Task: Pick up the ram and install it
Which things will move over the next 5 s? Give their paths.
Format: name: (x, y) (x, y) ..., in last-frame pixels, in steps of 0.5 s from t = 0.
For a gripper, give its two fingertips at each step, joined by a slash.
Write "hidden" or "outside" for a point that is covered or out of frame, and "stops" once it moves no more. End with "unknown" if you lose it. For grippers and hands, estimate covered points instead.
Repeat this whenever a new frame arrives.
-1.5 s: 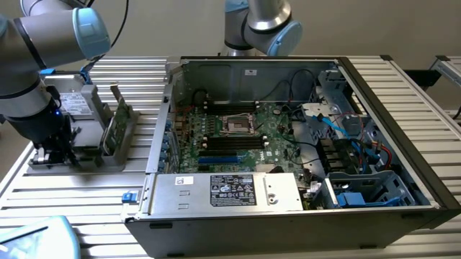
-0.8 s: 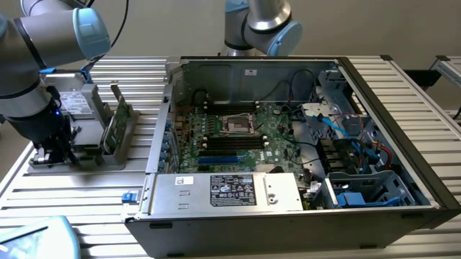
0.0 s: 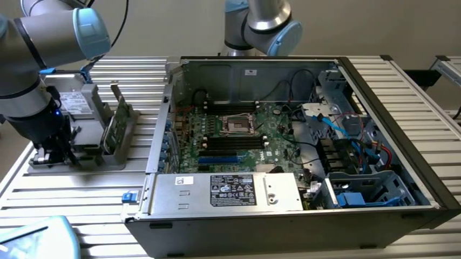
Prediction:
green RAM stick: (66, 160) (66, 159) (66, 158) (65, 157) (65, 156) (62, 153) (59, 150) (54, 145) (50, 139) (45, 133) (46, 130)
gripper: (69, 161)/(68, 162) (69, 161)/(69, 162) (69, 160)/(68, 161) (68, 158)/(68, 159) (67, 156)/(67, 157) (65, 153)/(65, 154) (63, 149)/(62, 150) (59, 143)/(58, 145) (57, 138)/(56, 140) (53, 134)/(52, 135) (52, 130)/(51, 131)

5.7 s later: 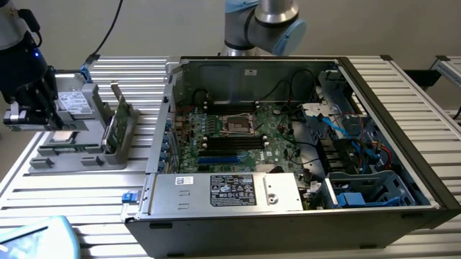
green RAM stick: (47, 126) (50, 123) (56, 121) (64, 121) (76, 122) (89, 122) (99, 115) (109, 108) (120, 100) (133, 95) (148, 93)
gripper: (56, 125)/(56, 126) (59, 122)/(58, 124) (64, 120)/(64, 122) (74, 120)/(74, 122) (86, 121)/(86, 122) (99, 121)/(98, 123) (110, 118)/(110, 120) (120, 107)/(120, 109) (131, 98)/(130, 100) (145, 94)/(144, 96) (159, 92)/(159, 94)

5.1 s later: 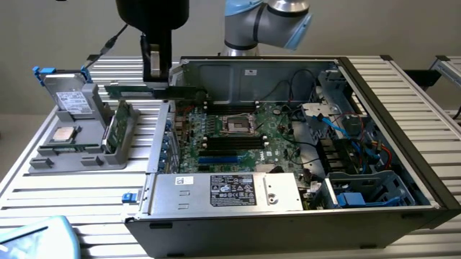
green RAM stick: (151, 92) (166, 92) (181, 93) (196, 95) (210, 98) (223, 101) (229, 105) (234, 108) (235, 107) stops
gripper: (162, 92)/(162, 94) (176, 92)/(176, 93) (191, 92)/(191, 94) (205, 94)/(205, 96) (220, 98)/(220, 99) (233, 102)/(234, 103) (238, 105)/(238, 107) (243, 109)/(244, 110) stops

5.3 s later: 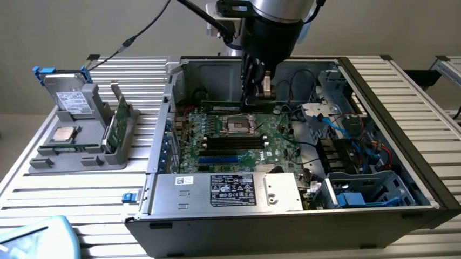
green RAM stick: (240, 106) (242, 110) (244, 113) (247, 115) (247, 116) (247, 117) (246, 119) (245, 123) (243, 125) (241, 128) (240, 129)
gripper: (246, 108)/(246, 109) (247, 111)/(247, 112) (250, 113)/(250, 115) (253, 115)/(254, 117) (253, 116)/(253, 118) (252, 117)/(252, 118) (251, 118)/(251, 120) (250, 122)/(251, 123) (250, 125)/(250, 126) (248, 127)/(248, 129) (247, 128)/(248, 130)

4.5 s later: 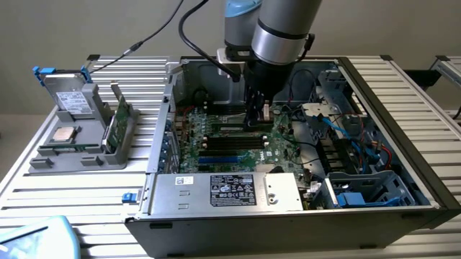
green RAM stick: (241, 128) (240, 129) (239, 131) (238, 133) (237, 134) (236, 135) stops
gripper: (248, 127)/(248, 129) (247, 128)/(248, 130) (247, 130)/(247, 131) (246, 131)/(246, 133) (244, 133)/(245, 134) (244, 134)/(244, 136) stops

